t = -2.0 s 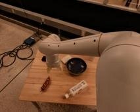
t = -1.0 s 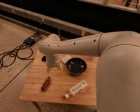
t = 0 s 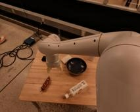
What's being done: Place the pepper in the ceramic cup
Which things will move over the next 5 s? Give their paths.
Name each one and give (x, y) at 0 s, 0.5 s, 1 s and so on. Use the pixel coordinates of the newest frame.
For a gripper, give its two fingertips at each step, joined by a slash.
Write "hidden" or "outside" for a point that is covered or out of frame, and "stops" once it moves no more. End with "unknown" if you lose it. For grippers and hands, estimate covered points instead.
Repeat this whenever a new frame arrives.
dark red pepper: (46, 84) (46, 84) (46, 84) (46, 84) (46, 84) (46, 84) (47, 85) (48, 86) (50, 84) (51, 78) (52, 69)
robot's right gripper: (49, 74)/(63, 72) (49, 74)/(63, 72) (49, 74)/(63, 72) (45, 78)/(58, 76) (45, 81)/(57, 80) (45, 82)/(57, 82) (43, 84)/(55, 84) (45, 85)/(52, 85) (49, 83)/(50, 83) (51, 76)/(52, 75) (51, 67)/(52, 67)

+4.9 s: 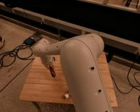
dark red pepper: (52, 71) (53, 62) (54, 54) (55, 47) (55, 47) (59, 46) (63, 44) (68, 43) (77, 41) (84, 40) (89, 43)
robot's right gripper: (51, 69)/(52, 69) (52, 60)/(53, 60) (54, 54)/(55, 53) (56, 49)/(56, 49) (55, 49)/(56, 49) (56, 49)/(56, 49) (62, 48)/(63, 47) (68, 43)/(69, 43) (76, 40)/(76, 40) (83, 38)/(84, 37) (87, 39)/(88, 39)

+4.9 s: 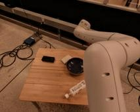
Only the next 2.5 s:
dark red pepper: (89, 42) (91, 46) (93, 50) (94, 51) stops
robot's right gripper: (86, 38)/(87, 38) (90, 41)/(91, 41) (90, 45)/(92, 45) (88, 46)/(97, 46) (86, 46)/(99, 45) (86, 46)/(99, 45)

